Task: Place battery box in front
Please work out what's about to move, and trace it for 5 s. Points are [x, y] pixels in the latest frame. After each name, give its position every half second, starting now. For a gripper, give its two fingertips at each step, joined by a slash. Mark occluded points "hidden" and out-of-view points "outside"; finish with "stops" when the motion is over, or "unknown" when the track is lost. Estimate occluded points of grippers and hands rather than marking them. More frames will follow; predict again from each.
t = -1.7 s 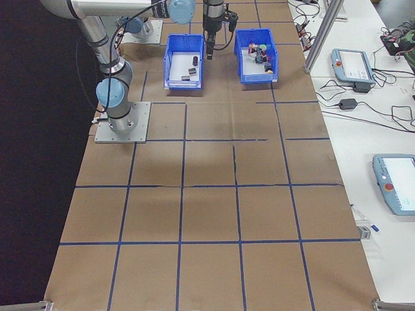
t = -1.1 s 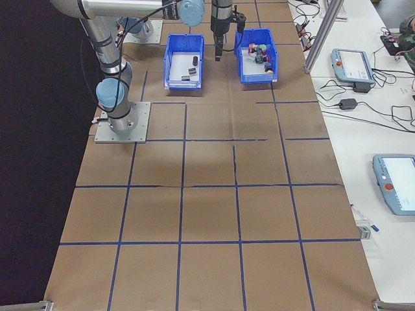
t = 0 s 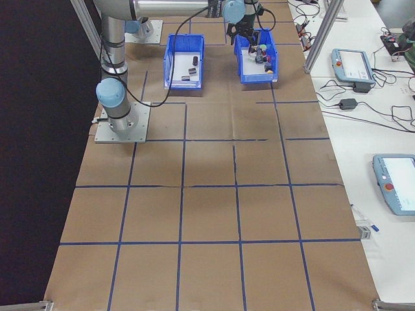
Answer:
blue bin with dark batteries: [184, 62] [184, 62] [184, 62] [184, 62] [184, 62] [184, 62] [185, 60] [191, 54] [202, 43] [213, 31] [234, 37]
blue bin with colorful buttons: [257, 56] [257, 56] [257, 56] [257, 56] [258, 55] [258, 55] [266, 53] [274, 58] [279, 73] [284, 88] [267, 97]
robot's left gripper: outside/[212, 3] [184, 9]/[196, 16] [165, 28]/[180, 31] [157, 40]/[172, 41] [157, 48]/[172, 47] [162, 55]/[170, 55] [167, 57]/[167, 57] [173, 52]/[173, 52] [181, 39]/[181, 39] [197, 26]/[197, 26] [219, 27]/[219, 27]
robot's right gripper: [233, 45]/[249, 52] [234, 40]/[251, 42] [232, 37]/[247, 37] [228, 44]/[243, 44] [236, 51]/[242, 50] [241, 49]/[242, 49] [245, 45]/[246, 45] [258, 50]/[259, 50] [265, 65]/[265, 64] [262, 79]/[262, 79] [243, 88]/[244, 88]

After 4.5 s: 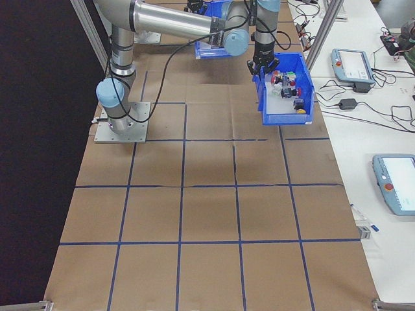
blue bin with dark batteries: [213, 30] [235, 38] [251, 46] [255, 56] [256, 60] stops
blue bin with colorful buttons: [285, 89] [266, 98] [250, 105] [243, 106] [235, 105] [227, 104] [218, 99] [208, 87] [198, 76] [197, 74] [195, 73]
robot's left gripper: [198, 26]/[198, 26] [220, 28]/[220, 28] [235, 42]/[235, 42] [234, 49]/[248, 49] [235, 46]/[250, 45] [228, 29]/[244, 29] [219, 3]/[230, 9] outside outside outside outside
robot's right gripper: [261, 80]/[261, 80] [242, 89]/[243, 89] [225, 95]/[225, 95] [217, 96]/[218, 96] [217, 96]/[217, 96] [209, 95]/[210, 95] [197, 88]/[198, 88] [189, 77]/[190, 78] [182, 67]/[182, 68] [181, 61]/[182, 61] [174, 59]/[186, 59]

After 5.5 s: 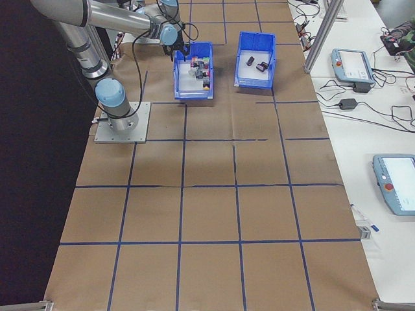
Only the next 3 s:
robot's right gripper: [171, 60]/[187, 60] [179, 50]/[195, 50] [195, 54]/[210, 58] [209, 58]/[218, 68] [218, 48]/[220, 61] [225, 46]/[225, 59] [224, 48]/[223, 61]

